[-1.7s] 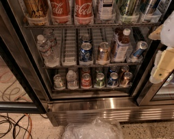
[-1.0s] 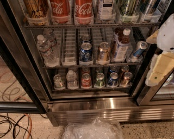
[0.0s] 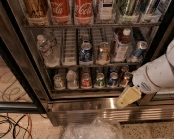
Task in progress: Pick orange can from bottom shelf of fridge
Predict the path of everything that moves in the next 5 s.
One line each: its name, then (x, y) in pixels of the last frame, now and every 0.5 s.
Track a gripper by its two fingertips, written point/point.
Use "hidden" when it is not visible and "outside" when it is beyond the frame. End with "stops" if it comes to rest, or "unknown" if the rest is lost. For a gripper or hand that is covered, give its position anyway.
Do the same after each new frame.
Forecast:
robot gripper: (116, 106)/(132, 73) (116, 105)/(132, 73) (113, 104)/(131, 77) (109, 102)/(131, 83) (107, 96)/(132, 86) (107, 93)/(134, 84) (109, 90)/(135, 83) (112, 88)/(139, 84) (112, 87)/(140, 84) (109, 86)/(138, 84) (106, 84)/(136, 83)

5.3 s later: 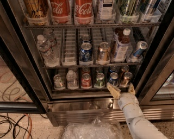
robot gripper: (108, 84)/(131, 84) (112, 84)/(133, 85) (114, 84)/(133, 85) (115, 83)/(133, 84) (116, 82)/(132, 83) (118, 81)/(132, 82) (119, 80)/(133, 80) (119, 78)/(133, 78) (120, 76)/(133, 77) (120, 75)/(133, 76) (120, 74)/(132, 75)

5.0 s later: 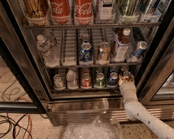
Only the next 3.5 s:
orange can: (126, 78) (126, 78) (127, 77) (126, 80) (127, 83) (131, 84) (139, 85) (136, 86)
robot gripper: (120, 74)/(132, 75) (120, 74)/(133, 75) (121, 73)/(134, 74) (120, 76)/(132, 76) (120, 78)/(133, 78) (125, 80)/(138, 79) (133, 81)/(146, 80) (130, 83)/(143, 81)

